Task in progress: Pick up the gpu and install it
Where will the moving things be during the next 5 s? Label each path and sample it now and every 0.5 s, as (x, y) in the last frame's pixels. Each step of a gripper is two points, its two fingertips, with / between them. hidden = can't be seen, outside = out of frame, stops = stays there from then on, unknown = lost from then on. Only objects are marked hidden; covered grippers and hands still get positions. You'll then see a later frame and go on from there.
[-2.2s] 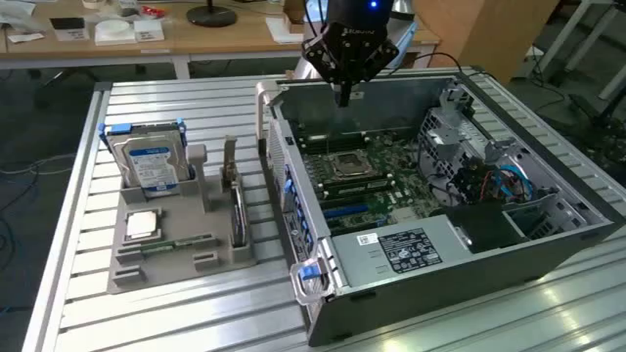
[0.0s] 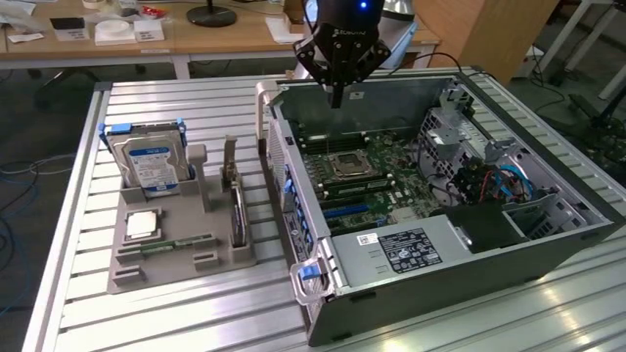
gripper: (332, 104)/(332, 104) (330, 104)/(330, 104) (324, 105)/(324, 105) (322, 105)/(322, 105) (321, 105)/(320, 105) (315, 106)/(315, 106) (308, 106)/(308, 106) (303, 107)/(302, 107) (295, 108)/(295, 108) (286, 109)/(286, 109) (276, 111)/(276, 111)

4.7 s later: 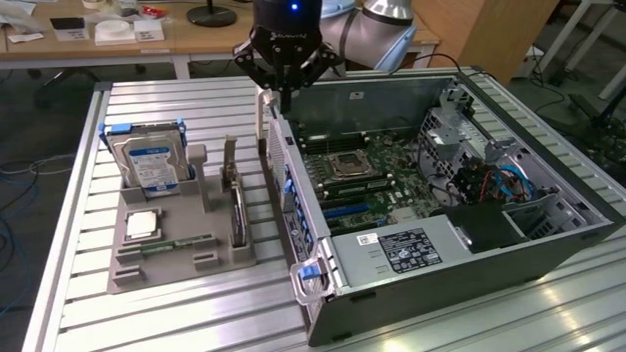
gripper: (282, 110)/(282, 110) (271, 111)/(271, 111) (260, 113)/(259, 113) (250, 114)/(249, 114) (241, 116)/(241, 116) (237, 116)/(236, 116) (236, 116)/(236, 116) (235, 116)/(234, 117) (234, 118)/(234, 118) (234, 120)/(234, 120) (234, 124)/(234, 124)

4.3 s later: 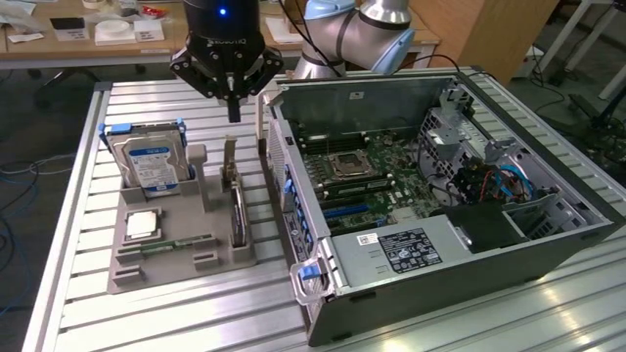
gripper: (234, 119)/(234, 119) (234, 123)/(234, 123) (234, 127)/(233, 127) (233, 130)/(233, 130) (232, 134)/(231, 134) (229, 136)/(229, 136) (229, 141)/(229, 141) stops

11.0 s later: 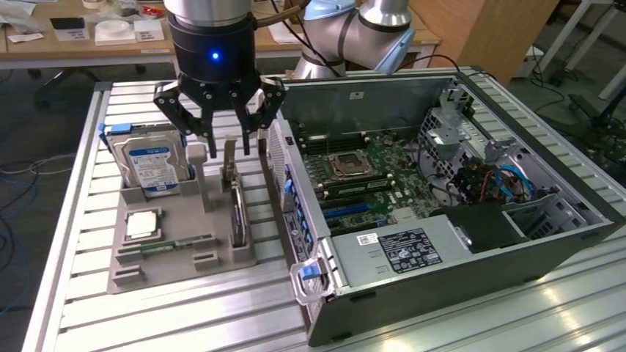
gripper: (245, 151)/(215, 154) (245, 152)/(215, 154) (245, 152)/(215, 154) (245, 152)/(215, 155) (245, 154)/(216, 157) (245, 156)/(216, 158) (245, 157)/(216, 160) (245, 158)/(216, 160) (245, 159)/(216, 162) stops

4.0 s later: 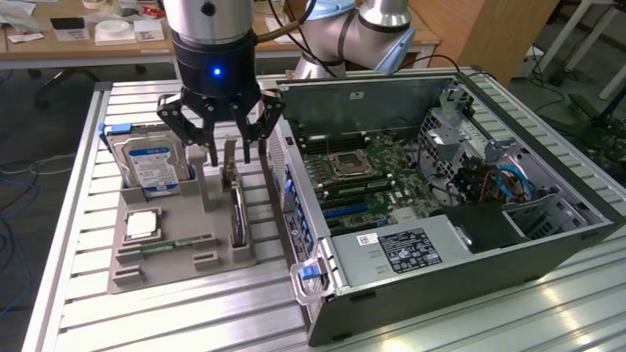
gripper: (245, 159)/(216, 162) (245, 161)/(217, 164) (246, 163)/(217, 166) (246, 165)/(217, 168) (246, 168)/(218, 170) (246, 170)/(218, 173) (246, 173)/(218, 176) stops

